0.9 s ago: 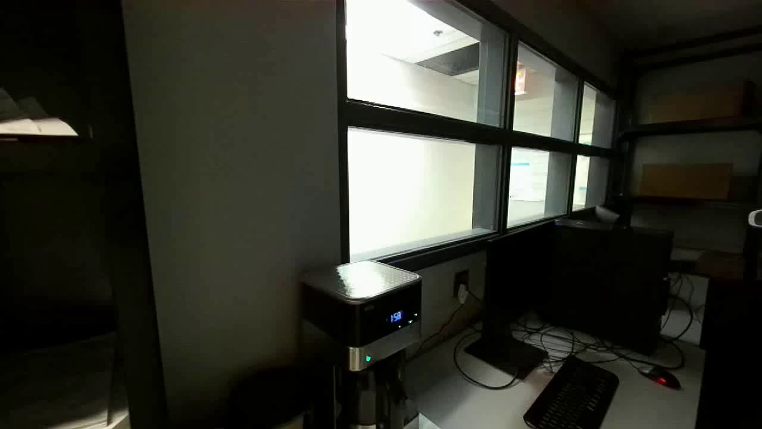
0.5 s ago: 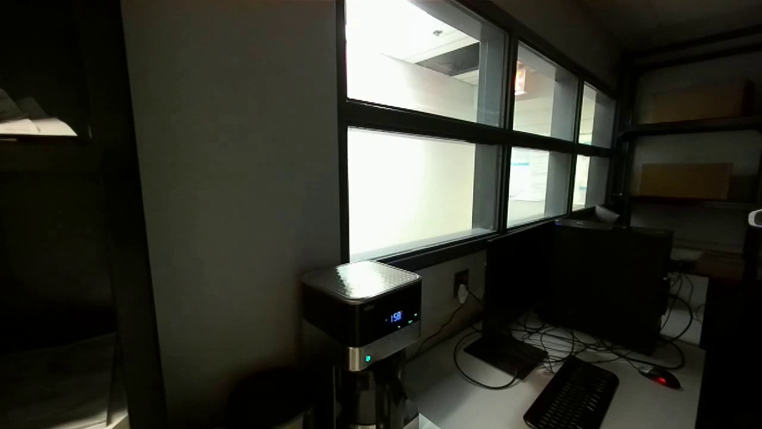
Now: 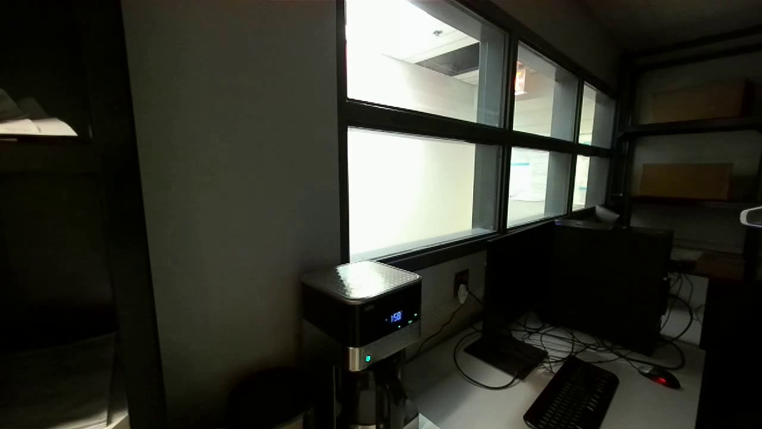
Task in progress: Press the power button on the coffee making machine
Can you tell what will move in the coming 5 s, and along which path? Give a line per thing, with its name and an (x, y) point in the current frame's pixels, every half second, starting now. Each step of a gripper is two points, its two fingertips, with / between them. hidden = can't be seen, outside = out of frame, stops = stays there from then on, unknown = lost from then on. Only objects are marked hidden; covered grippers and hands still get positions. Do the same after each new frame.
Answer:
gripper: outside (736, 341)/(745, 375) (646, 342)/(659, 383) (567, 353)/(574, 374) (496, 361)/(497, 361) (444, 360)/(444, 360) (410, 362)/(410, 363) (391, 363)/(391, 364) (381, 363)/(381, 364) (373, 360)/(373, 360) (371, 364)/(371, 365)

